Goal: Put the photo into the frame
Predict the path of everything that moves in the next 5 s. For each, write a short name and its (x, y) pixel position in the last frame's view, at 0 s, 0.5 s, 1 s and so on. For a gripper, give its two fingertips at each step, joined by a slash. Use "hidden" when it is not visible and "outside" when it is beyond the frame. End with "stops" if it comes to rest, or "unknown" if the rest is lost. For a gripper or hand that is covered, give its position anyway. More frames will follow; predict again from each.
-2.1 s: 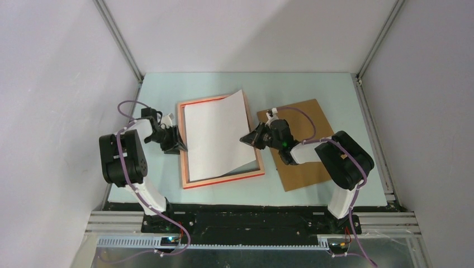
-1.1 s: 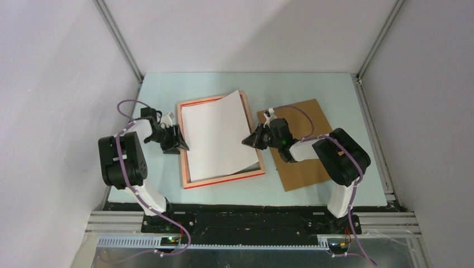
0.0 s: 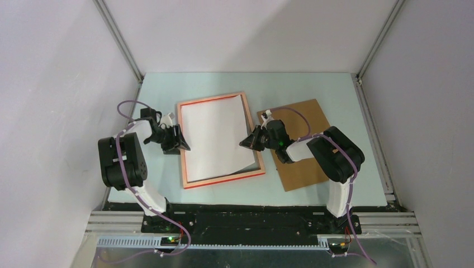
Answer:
robot's left gripper: (181, 153)/(190, 149) (181, 153)/(189, 149) (181, 152)/(189, 149) (181, 152)/(189, 149) (181, 152)/(189, 149) (181, 152)/(189, 149) (181, 152)/(189, 148) (175, 144)/(188, 140) (189, 121)/(207, 126) (247, 124)/(264, 130) (264, 140)/(281, 140)
robot's right gripper: (240, 143)/(240, 143) (241, 144)/(241, 144) (241, 144)/(241, 144) (242, 144)/(242, 144) (240, 144)/(243, 145) (241, 142)/(246, 143) (244, 142)/(253, 144) (269, 118)/(285, 120) (310, 114)/(330, 113) (331, 132)/(351, 135) (334, 141)/(351, 146)

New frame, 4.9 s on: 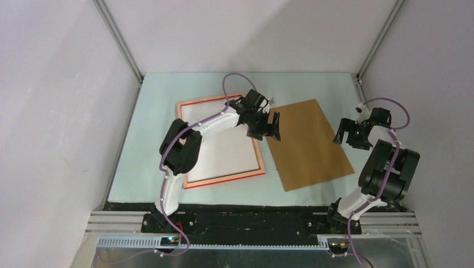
brown backing board: (303, 143) (303, 143) (303, 143) (304, 143) (305, 137) (299, 131) (286, 130) (279, 130) stops
robot's left gripper: (263, 139)/(280, 140) (266, 145)/(284, 144) (269, 149)/(287, 148) (272, 150)/(289, 148) (270, 151)/(287, 149) (266, 149)/(282, 148) (259, 145)/(274, 144) (246, 130)/(260, 129) (251, 102)/(265, 99) (263, 93)/(277, 84) (269, 102)/(284, 92)
robot's right gripper: (334, 141)/(352, 145) (330, 137)/(345, 140) (324, 134)/(339, 138) (323, 134)/(337, 136) (325, 121)/(337, 123) (311, 115)/(321, 112) (290, 122)/(297, 113) (282, 130)/(288, 122) (277, 128)/(283, 122) (274, 128)/(282, 122) (278, 124)/(284, 120)

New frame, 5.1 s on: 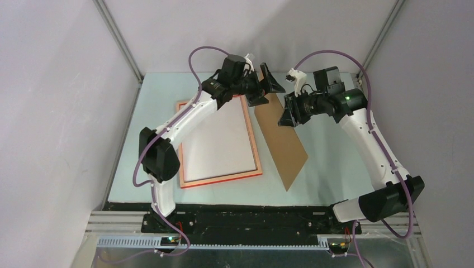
brown backing board: (279, 127) (280, 126) (276, 127) (271, 129) (263, 134) (255, 137) (249, 136) (252, 129) (253, 117) (250, 118) (248, 123)
robot's left gripper: (269, 101)/(284, 91) (269, 99)/(285, 89) (269, 104)/(283, 93) (262, 109)/(275, 99) (251, 115)/(258, 109) (239, 118)/(241, 116) (233, 118)/(233, 118) (237, 111)/(237, 111) (231, 102)/(231, 102) (226, 105)/(226, 105) (222, 110)/(222, 110)
robot's right gripper: (279, 124)/(284, 120) (281, 120)/(285, 118) (277, 123)/(282, 119) (269, 130)/(276, 123) (271, 129)/(278, 122) (280, 128)/(287, 122) (282, 130)/(290, 126) (287, 126)/(297, 126) (292, 129)/(300, 130) (289, 125)/(293, 124) (280, 124)/(282, 123)

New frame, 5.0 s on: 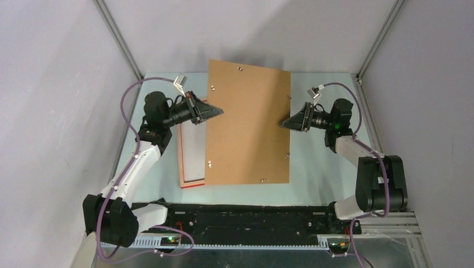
robot's left gripper: (222, 110)/(222, 110) (220, 108)/(220, 108) (218, 106)/(218, 106) (218, 108)/(218, 108) (217, 111)/(217, 111) (218, 112)/(218, 112) (220, 112)/(220, 112) (220, 112)/(220, 112) (219, 113)/(220, 113) (211, 112)/(219, 111) (196, 113)/(209, 109)

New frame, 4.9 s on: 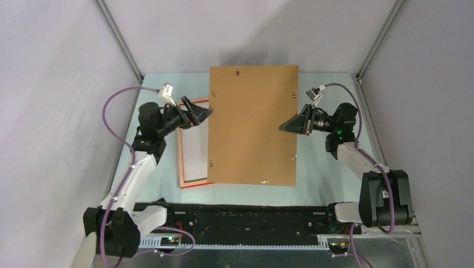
brown backing board: (253, 125) (243, 122) (231, 126) (223, 129) (219, 128) (216, 131) (216, 132) (216, 133) (217, 134) stops
robot's left gripper: (199, 113)/(211, 110) (171, 114)/(185, 107) (165, 120)/(181, 114) (162, 120)/(179, 115) (161, 122)/(178, 116) stops
robot's right gripper: (279, 127)/(279, 127) (269, 122)/(269, 122) (252, 122)/(252, 122) (242, 120)/(242, 120) (238, 119)/(238, 119) (234, 122)/(234, 122) (233, 123)/(233, 123) (234, 125)/(234, 125) stops

